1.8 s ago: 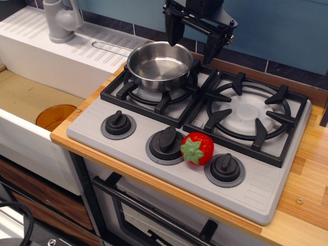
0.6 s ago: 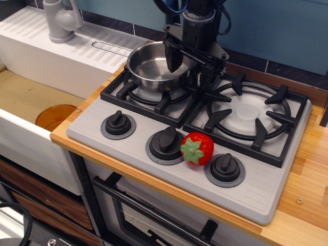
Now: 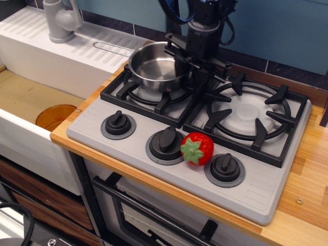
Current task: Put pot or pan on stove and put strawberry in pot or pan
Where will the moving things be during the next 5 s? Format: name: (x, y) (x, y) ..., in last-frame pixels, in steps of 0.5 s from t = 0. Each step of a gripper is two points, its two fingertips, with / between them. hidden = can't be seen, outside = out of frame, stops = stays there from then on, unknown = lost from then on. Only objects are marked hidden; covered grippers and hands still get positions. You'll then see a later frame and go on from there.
steel pot with wire handle: (160, 67) (163, 66) (163, 49) (153, 24) (169, 28) (199, 38) (216, 52) (229, 66) (229, 79) (228, 89) (228, 93)
black two-finger gripper: (180, 79)/(196, 93) (183, 77)/(192, 88) (185, 60)/(192, 68) (177, 35)/(185, 43) (197, 40)/(206, 48) (228, 53)/(238, 61) (244, 66)/(255, 74) (256, 78)/(266, 87) (255, 91)/(266, 99) (247, 98)/(270, 107) (227, 86)/(264, 100)

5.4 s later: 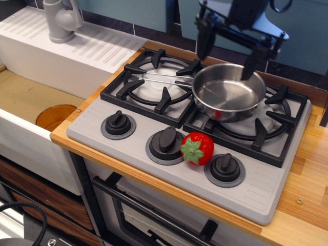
black two-finger gripper: (201, 59)/(244, 79) (209, 63)/(251, 85) (194, 76)/(238, 96) (184, 99)/(228, 118) (177, 117)/(222, 136) (176, 130)/(222, 148) (176, 138)/(221, 155) (176, 140)/(220, 156) (179, 142)/(219, 156) (182, 144)/(219, 156) (181, 139)/(219, 151)

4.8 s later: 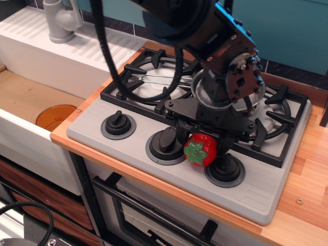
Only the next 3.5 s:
red toy strawberry: (200, 150) (197, 137) (195, 86) (217, 71) (240, 67) (236, 77) (232, 87) (231, 88)
black two-finger gripper: (182, 144)/(220, 156) (179, 132)/(218, 143) (173, 80)/(219, 93) (195, 69)/(239, 78) (222, 65)/(260, 73) (217, 65)/(258, 74) (211, 65)/(255, 76) (208, 54)/(253, 66)

